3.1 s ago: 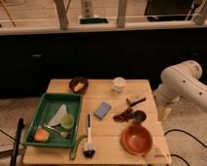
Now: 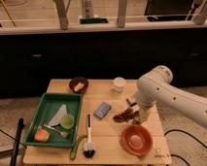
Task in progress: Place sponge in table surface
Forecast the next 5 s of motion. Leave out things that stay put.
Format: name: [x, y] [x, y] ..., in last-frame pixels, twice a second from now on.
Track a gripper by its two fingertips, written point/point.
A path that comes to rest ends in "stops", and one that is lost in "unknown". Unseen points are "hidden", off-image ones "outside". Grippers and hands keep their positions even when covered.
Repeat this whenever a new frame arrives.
robot's right gripper: [143, 121]/[135, 99] [137, 119]/[129, 97] [132, 118]/[125, 96] [128, 117]/[121, 96] [125, 116]/[118, 95] [122, 115]/[116, 95] [119, 115]/[113, 96] [118, 115]/[111, 96] [117, 115]/[110, 96] [116, 115]/[109, 97] [115, 115]/[107, 97]

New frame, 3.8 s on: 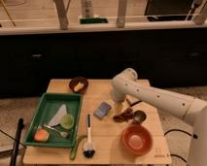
blue sponge: [103, 110] [103, 110] [103, 110] [103, 110] [103, 110] [103, 110] [101, 109] [101, 105] [102, 101] [103, 102] [105, 103]
robot's right gripper: [117, 115]/[110, 96] [116, 115]/[109, 97] [116, 115]/[109, 97] [112, 115]/[103, 98] [109, 115]/[97, 99] [108, 117]/[96, 102] [104, 113]/[99, 107] [102, 105]/[101, 104] [102, 100]/[101, 99] [101, 97]/[101, 96] [102, 95]/[101, 94]

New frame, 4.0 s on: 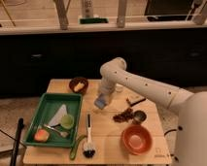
blue sponge: [102, 101] [103, 102] [105, 103] [106, 104] [107, 105] [108, 107] [109, 108] [110, 109] [112, 110] [110, 113] [108, 116]
robot's right gripper: [102, 100]/[101, 99] [101, 97]/[101, 96] [102, 95]/[101, 94] [108, 101]/[107, 100] [110, 103]/[109, 102] [111, 105]/[110, 104] [111, 106]/[110, 105] [111, 108]/[110, 107] [111, 109]/[110, 108] [111, 111]/[110, 110] [107, 115]/[106, 114]

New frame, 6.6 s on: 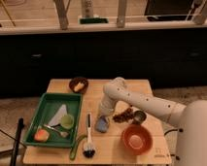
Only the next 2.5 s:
robot's right gripper: [107, 126]/[93, 119] [110, 127]/[91, 118] [110, 126]/[91, 117] [111, 122]/[92, 114] [112, 119]/[93, 111] [113, 117]/[94, 108]

